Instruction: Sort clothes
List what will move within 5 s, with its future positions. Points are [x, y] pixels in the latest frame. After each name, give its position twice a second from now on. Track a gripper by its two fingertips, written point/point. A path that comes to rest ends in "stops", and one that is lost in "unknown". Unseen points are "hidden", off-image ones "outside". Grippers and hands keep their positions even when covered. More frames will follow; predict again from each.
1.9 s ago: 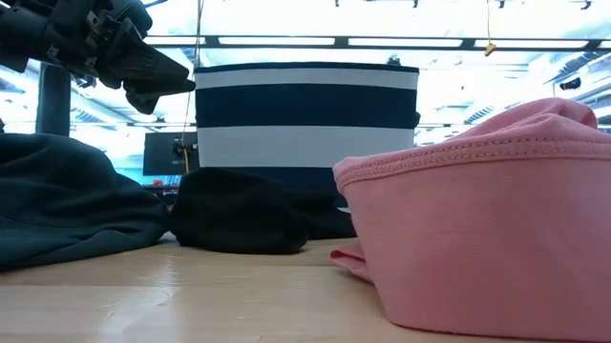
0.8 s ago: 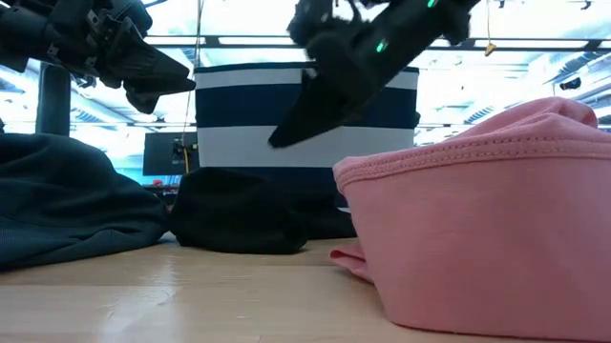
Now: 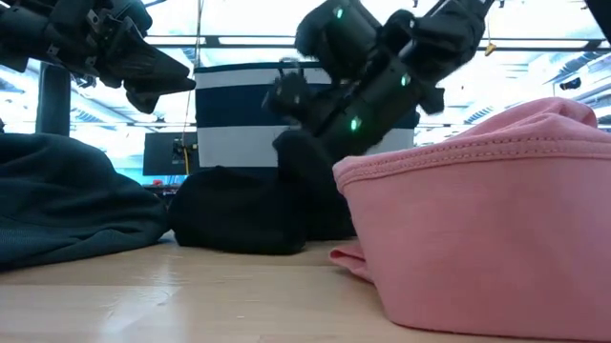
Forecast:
black garment: [264, 203] [270, 72] [313, 19] [327, 81] hidden hidden hidden hidden hidden hidden hidden
pink garment: [491, 227] [491, 227] [491, 227] [491, 227] [491, 227] [491, 227] [491, 227] [444, 193] [386, 152] [324, 100] [314, 28]
robot's left gripper: [194, 85]/[188, 73] [194, 85]/[188, 73] [195, 84]/[188, 72] [195, 84]/[188, 73] [194, 85]/[188, 74] [194, 85]/[188, 74] [196, 80]/[189, 69] [196, 81]/[189, 69] [196, 80]/[189, 68] [196, 79]/[190, 67] [199, 69]/[193, 56]
robot's right gripper: [254, 210]/[257, 208] [275, 32]/[276, 32] outside [330, 68]/[336, 69] [345, 61]/[359, 68] outside/[386, 3] [427, 44]/[413, 68] [413, 195]/[397, 199] [362, 141]/[361, 141] outside outside

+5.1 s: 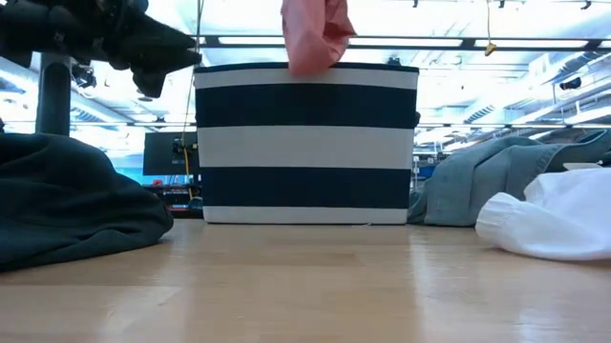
pink garment: [315, 15] [287, 44] hidden hidden hidden hidden hidden hidden hidden hidden hidden
dark green garment: [67, 202] [67, 202] [67, 202] [67, 202] [67, 202] [67, 202] [67, 202] [67, 202] [70, 201] [79, 141] [193, 84]
robot's left gripper: [201, 60]/[195, 46] [202, 53]/[196, 38] [203, 68]/[199, 56] [191, 69]/[188, 58] [165, 83]/[161, 72] [134, 102]/[128, 90] [78, 128]/[66, 112] outside outside [73, 47]/[72, 47] outside
robot's right gripper: outside outside [293, 41]/[293, 42] [304, 61]/[309, 70] [331, 8]/[335, 20] outside/[346, 1] [329, 118]/[335, 128] [377, 166]/[383, 173] [371, 151]/[376, 162] [405, 181]/[407, 193] [399, 182]/[402, 193]

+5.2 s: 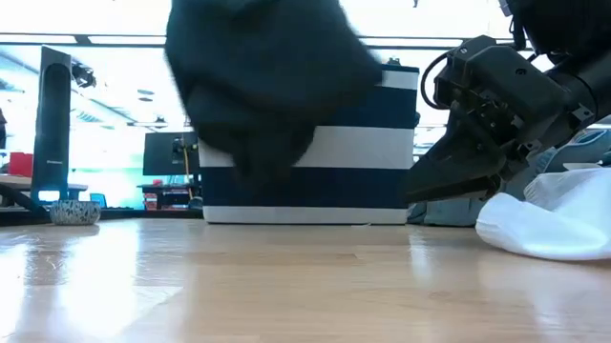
dark green garment: [265, 72] [271, 42] [275, 23] [278, 55] [290, 84] hidden hidden hidden hidden hidden hidden
robot's left gripper: outside outside outside outside [311, 85]/[312, 85] [307, 156]/[307, 156] [316, 190]/[316, 190] [313, 184]/[319, 182] [306, 102]/[312, 97] [298, 23]/[302, 17] outside
robot's right gripper: [401, 182]/[404, 193] [404, 182]/[406, 193] [405, 182]/[406, 193] [408, 186]/[409, 196] [413, 191]/[415, 201] [415, 191]/[416, 201] [415, 192]/[416, 202] [415, 192]/[416, 201] [416, 193]/[417, 203] [418, 190]/[419, 202] [417, 150]/[417, 166]

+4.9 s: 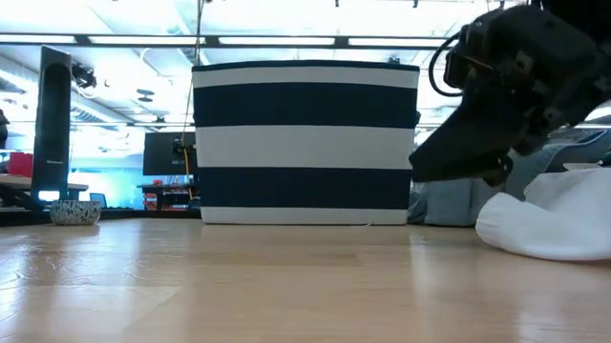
white garment: [556, 217] [556, 217] [557, 221] [558, 225] [519, 231] [496, 232] [492, 233] [421, 239] [360, 197] [303, 50] hidden
robot's left gripper: outside [202, 17]/[199, 3] [199, 60]/[196, 46] [193, 78]/[189, 63] [193, 65]/[187, 49] stops
robot's right gripper: [415, 157]/[415, 172] [477, 86]/[472, 106] [602, 158]/[600, 166] outside [469, 226]/[472, 231] [428, 119]/[425, 140] [534, 181]/[518, 195] [396, 217]/[397, 221] [345, 139]/[345, 139] outside outside

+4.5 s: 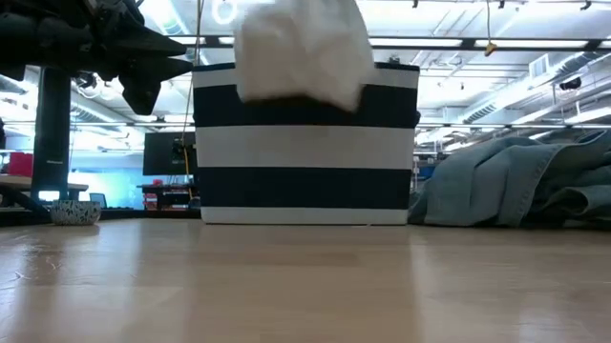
blue denim garment: [523, 184] [523, 184] [523, 184] [523, 184] [523, 184] [523, 184] [521, 194] [523, 173] [505, 117] [457, 79] [397, 33]
robot's left gripper: [192, 66]/[186, 51] [192, 66]/[185, 52] [197, 60]/[190, 47] [212, 72]/[207, 61] stops
robot's right gripper: outside outside [324, 61]/[330, 62] [382, 28]/[395, 33] [470, 40]/[481, 47] [513, 116]/[526, 114] [494, 206]/[504, 204] [518, 160]/[519, 160] [477, 26]/[478, 27] outside outside

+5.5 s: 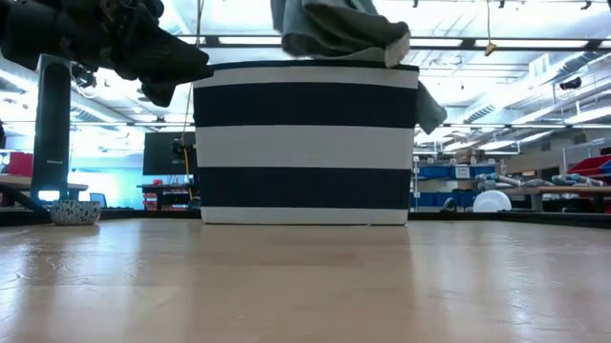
blue denim garment: [351, 30] [342, 55] [347, 76] [349, 72] [350, 69] [351, 65] [348, 77] [344, 88] [342, 95] stops
robot's left gripper: [213, 71]/[207, 60] [212, 76]/[207, 65] [212, 76]/[207, 66] [212, 76]/[207, 66] [212, 77]/[207, 65] [212, 77]/[207, 66] [212, 82]/[208, 72] stops
robot's right gripper: outside [316, 35]/[317, 36] [293, 158]/[296, 158] [282, 145]/[292, 149] [307, 55]/[318, 64] [313, 45]/[324, 56] [361, 56]/[363, 58] [347, 108]/[347, 108] [341, 181]/[341, 181] [341, 102]/[341, 102] [345, 41]/[345, 41]

